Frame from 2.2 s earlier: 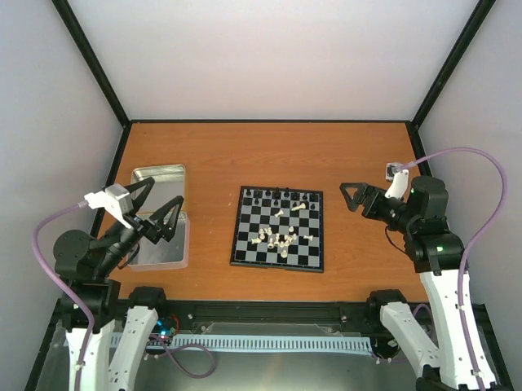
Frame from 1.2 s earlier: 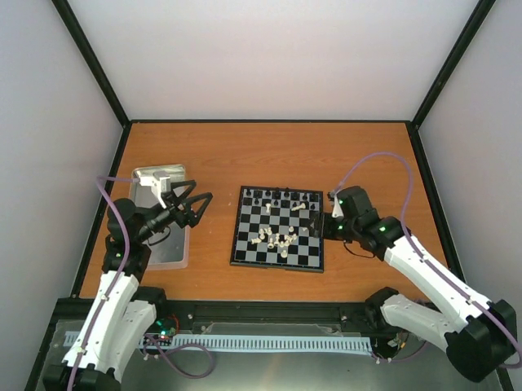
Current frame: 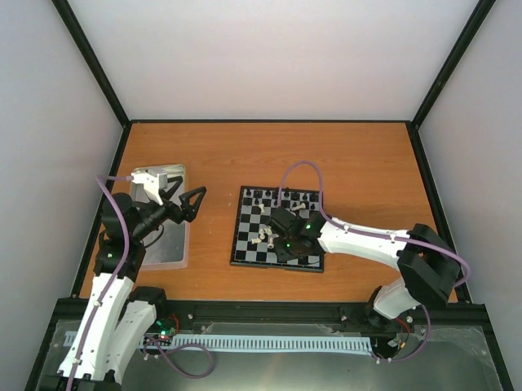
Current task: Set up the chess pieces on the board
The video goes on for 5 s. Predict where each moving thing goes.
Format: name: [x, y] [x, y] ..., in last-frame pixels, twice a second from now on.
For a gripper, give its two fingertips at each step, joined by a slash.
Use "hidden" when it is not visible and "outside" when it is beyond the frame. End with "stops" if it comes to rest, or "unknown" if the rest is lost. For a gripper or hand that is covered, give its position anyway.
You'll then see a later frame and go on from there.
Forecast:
right gripper: [282, 248]/[281, 259] [287, 252]/[286, 259] [291, 254]/[289, 262] [296, 245]/[294, 257] [307, 225]/[306, 240] [309, 222]/[307, 235] [306, 222]/[305, 234] [303, 221]/[302, 231] [303, 225]/[303, 231] [302, 228]/[301, 233] [300, 231]/[299, 237]

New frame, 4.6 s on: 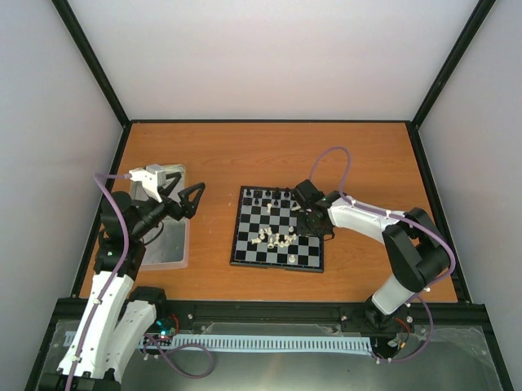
left gripper: [180, 174]/[204, 184] [181, 174]/[205, 185] [217, 194]/[233, 203] [252, 213]/[261, 221] [278, 224]/[280, 231] [281, 223]/[282, 230] [282, 225]/[282, 231] [282, 227]/[282, 232] [276, 229]/[276, 233] [255, 243]/[253, 249] [241, 253]/[239, 259]
right gripper: [301, 228]/[300, 234] [299, 232]/[299, 238] [293, 229]/[292, 235] [286, 226]/[286, 232] [281, 224]/[282, 229] [279, 224]/[281, 230] [278, 225]/[279, 231] [277, 225]/[279, 232] [280, 222]/[284, 235] [291, 218]/[299, 233] [298, 216]/[308, 231]

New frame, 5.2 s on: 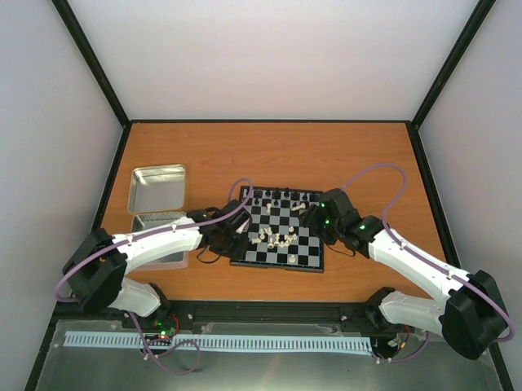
white pawn: [294, 237] [294, 237] [294, 237] hidden hidden hidden hidden hidden hidden hidden [312, 251]
left gripper: [241, 253]/[238, 258] [244, 251]/[240, 259] [238, 216]/[235, 233] [233, 204]/[230, 224] [230, 201]/[227, 222] stops
right gripper: [299, 216]/[308, 231] [299, 216]/[308, 231] [294, 219]/[296, 233] [297, 228]/[297, 239] [303, 238]/[302, 247] [309, 248]/[308, 255] [310, 251]/[309, 257] [309, 250]/[308, 257] [306, 245]/[305, 254] [306, 243]/[305, 252] [291, 229]/[290, 238]

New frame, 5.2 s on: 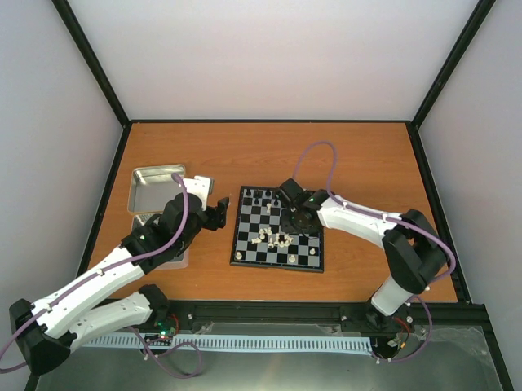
right gripper: [285, 224]/[285, 233] [288, 226]/[288, 232] [293, 230]/[292, 236] [298, 245]/[297, 251] [295, 241]/[294, 249] [286, 235]/[286, 243] [282, 238]/[282, 245] [286, 242]/[285, 248] [289, 244]/[288, 251] [286, 241]/[285, 248] [280, 235]/[280, 242]

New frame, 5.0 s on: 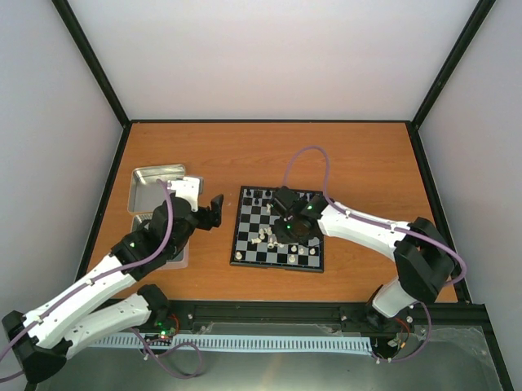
white queen: [277, 239] hidden hidden hidden hidden [277, 239] hidden hidden [272, 193] [261, 191] [257, 191]
left gripper: [222, 195]/[219, 221] [222, 195]/[219, 221] [223, 195]/[220, 221] [223, 195]/[220, 221] [223, 195]/[220, 221] [222, 195]/[219, 221] [222, 195]/[219, 221] [225, 194]/[221, 219] [234, 188]/[230, 210] [242, 164]/[257, 174] [261, 185]/[264, 190]
right gripper: [280, 235]/[280, 242] [277, 237]/[277, 244] [277, 241]/[277, 247] [278, 242]/[278, 248] [277, 238]/[277, 245] [274, 231]/[274, 239] [274, 233]/[274, 240] [272, 222]/[273, 227] [270, 193]/[271, 198] [259, 190]/[259, 195] [255, 190]/[256, 195]

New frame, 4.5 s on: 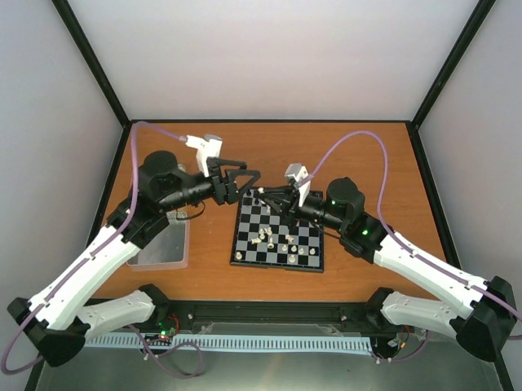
white queen: [261, 191] [257, 191] hidden [245, 200] [257, 231] hidden [270, 256] stops
left gripper: [245, 165]/[259, 174] [262, 186]/[264, 191] [261, 188]/[262, 192] [252, 191]/[251, 197] [260, 224]/[257, 232] [269, 243]/[265, 250] [272, 249]/[268, 257] [274, 250]/[268, 258] [278, 246]/[270, 256] [284, 240]/[274, 252] [252, 219]/[245, 235]
right gripper: [259, 190]/[259, 195] [255, 190]/[255, 195] [253, 189]/[253, 199] [264, 190]/[259, 202] [302, 195]/[299, 213] [314, 196]/[311, 216] [315, 195]/[312, 218] [314, 196]/[311, 218] [312, 198]/[310, 219] [308, 200]/[309, 221] [288, 211]/[289, 228]

